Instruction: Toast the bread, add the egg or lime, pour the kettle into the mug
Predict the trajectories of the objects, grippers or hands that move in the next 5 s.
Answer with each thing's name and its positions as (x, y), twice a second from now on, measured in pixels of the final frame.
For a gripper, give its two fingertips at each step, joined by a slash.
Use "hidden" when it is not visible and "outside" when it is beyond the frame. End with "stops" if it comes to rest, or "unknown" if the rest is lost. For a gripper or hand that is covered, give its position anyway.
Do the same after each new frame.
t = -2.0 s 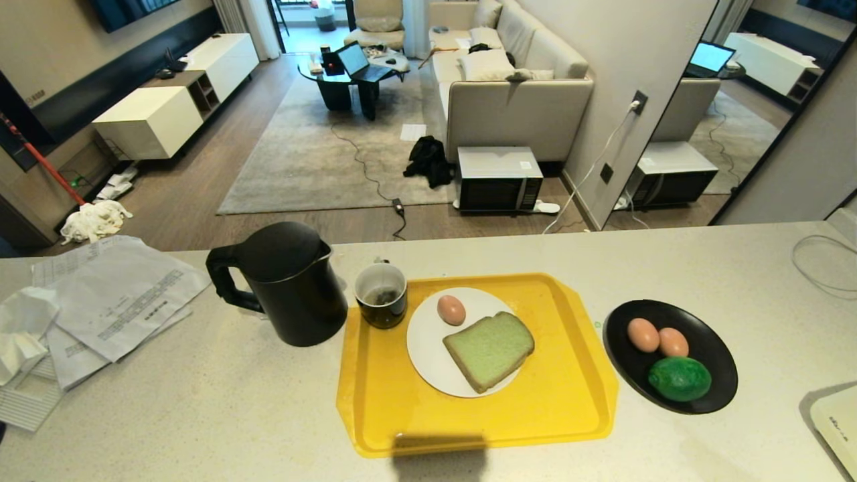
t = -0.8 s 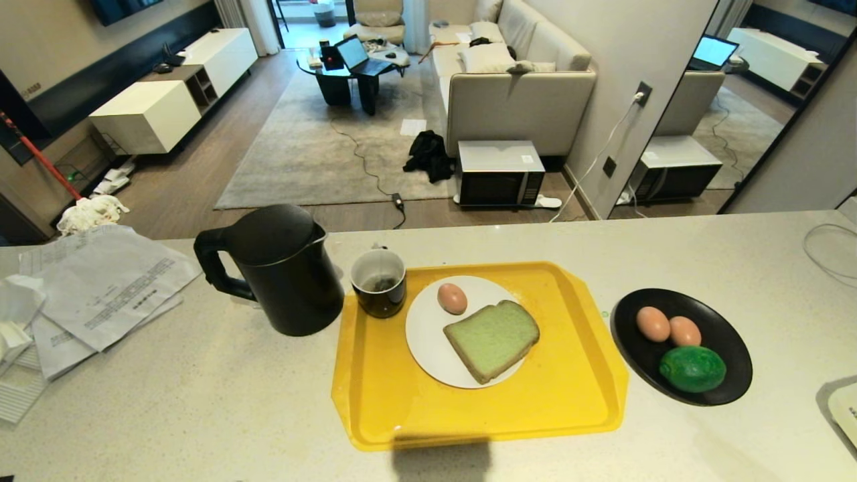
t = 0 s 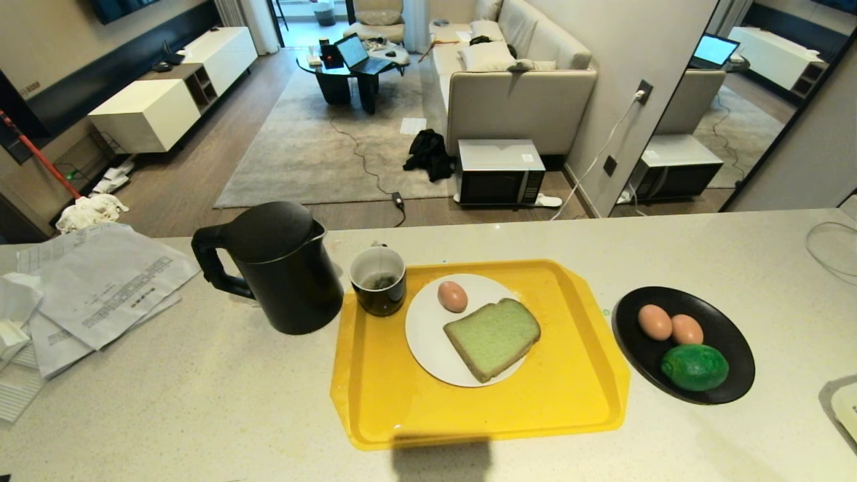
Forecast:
robot's left gripper: outside outside (3, 308)/(26, 302) (46, 287)/(108, 274) (94, 322)/(158, 323) (121, 320)/(182, 316) (168, 286)/(221, 288) (187, 269)/(238, 273) (208, 262)/(256, 267) (211, 264)/(258, 271) (199, 273)/(246, 280)

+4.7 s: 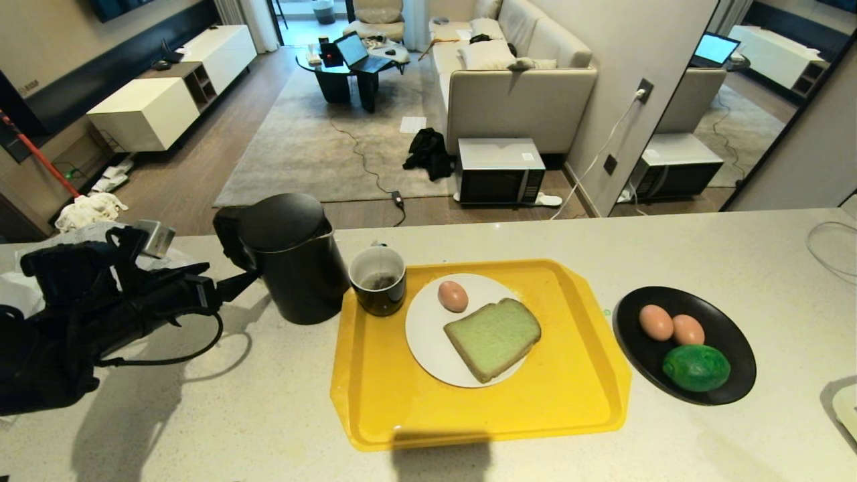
robot's left gripper: (209, 270)/(256, 277) (191, 277)/(238, 285) (151, 286)/(188, 303) (93, 263)/(140, 291) (101, 274)/(145, 301) (117, 254)/(158, 279) (168, 242)/(201, 271) (182, 230)/(225, 250) (203, 235)/(245, 252) (206, 225)/(247, 242) (219, 220)/(256, 235)

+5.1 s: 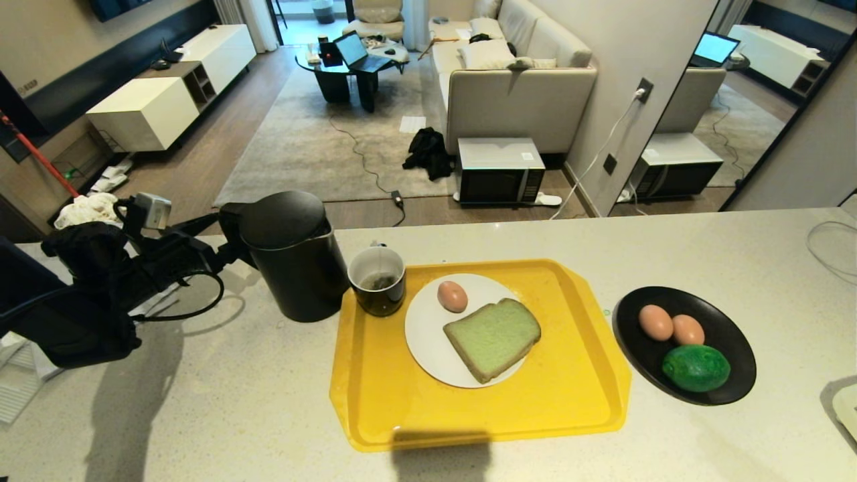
black electric kettle: (288, 253) (283, 251) (277, 249) (270, 246) (248, 221) (220, 170) (211, 121) (219, 103) (233, 110) (272, 124) (291, 145)
robot's left gripper: (221, 220)/(258, 235) (225, 216)/(261, 231) (230, 213)/(255, 223) (237, 216)/(245, 219) (210, 178)/(218, 180) (181, 131)/(190, 133) (168, 91)/(178, 91) (174, 65)/(184, 65) (192, 68)/(202, 71) (224, 77)/(236, 83) (246, 87)/(259, 95)

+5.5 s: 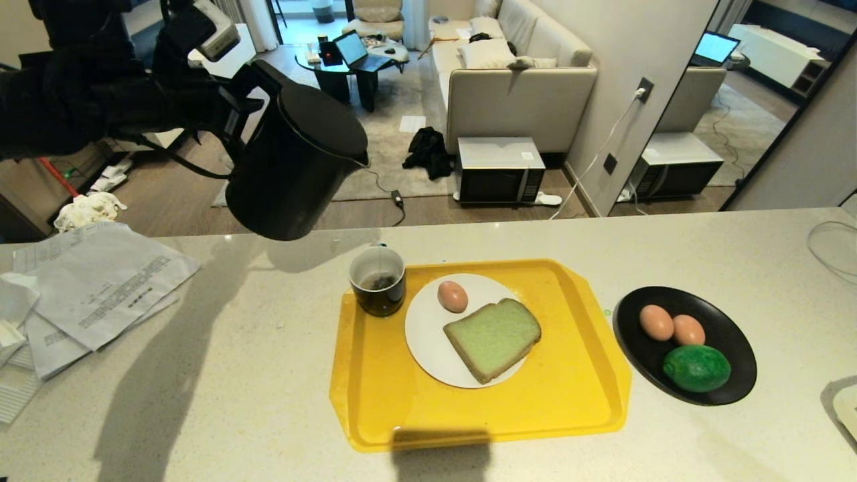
black electric kettle: (293, 154) (288, 168) (279, 179) (278, 182) (280, 191) (278, 193) (276, 191) (278, 188) (283, 184) stops
robot's left gripper: (249, 91)/(261, 102) (253, 100)/(264, 113) (252, 111)/(262, 126) (251, 110)/(259, 125) (258, 117)/(264, 133) (257, 116)/(263, 133) (257, 112)/(262, 130) (262, 107)/(267, 125) (267, 105)/(272, 122) stops

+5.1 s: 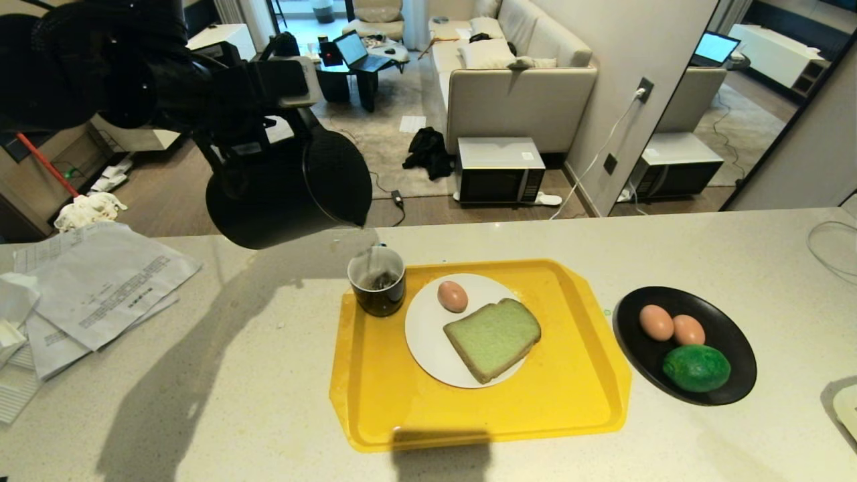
black electric kettle: (288, 181) (292, 174) (274, 168) (242, 193) (238, 216) (258, 224) (269, 244) (280, 252) (282, 255) stops
robot's left gripper: (268, 103)/(274, 120) (266, 97)/(274, 114) (231, 78)/(242, 96) (186, 127)/(200, 141) (171, 159)/(187, 168) (196, 168)/(211, 174) (212, 203)/(225, 208) (225, 212)/(237, 216) (229, 218)/(241, 223) stops

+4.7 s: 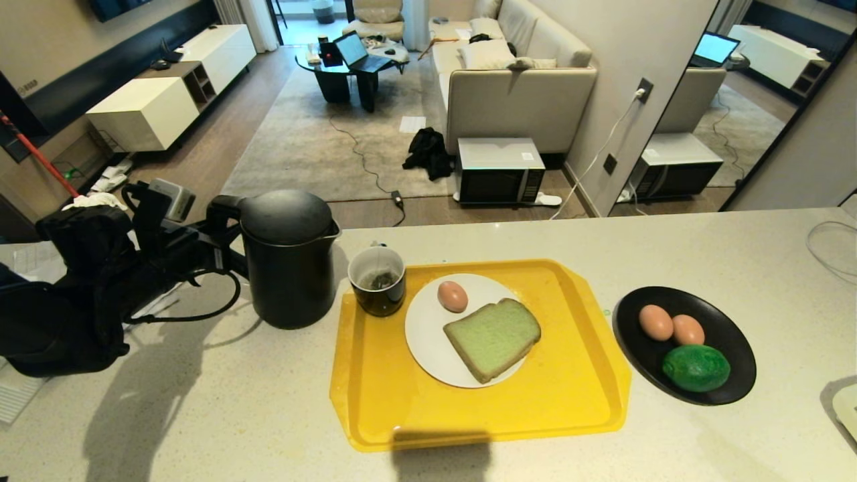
robot's left gripper: (228, 221)/(240, 225) (220, 229)/(250, 240) (195, 248)/(243, 262) (178, 255)/(234, 272) (177, 275)/(236, 294) (181, 274)/(202, 281) (120, 204)/(122, 205) outside outside stops

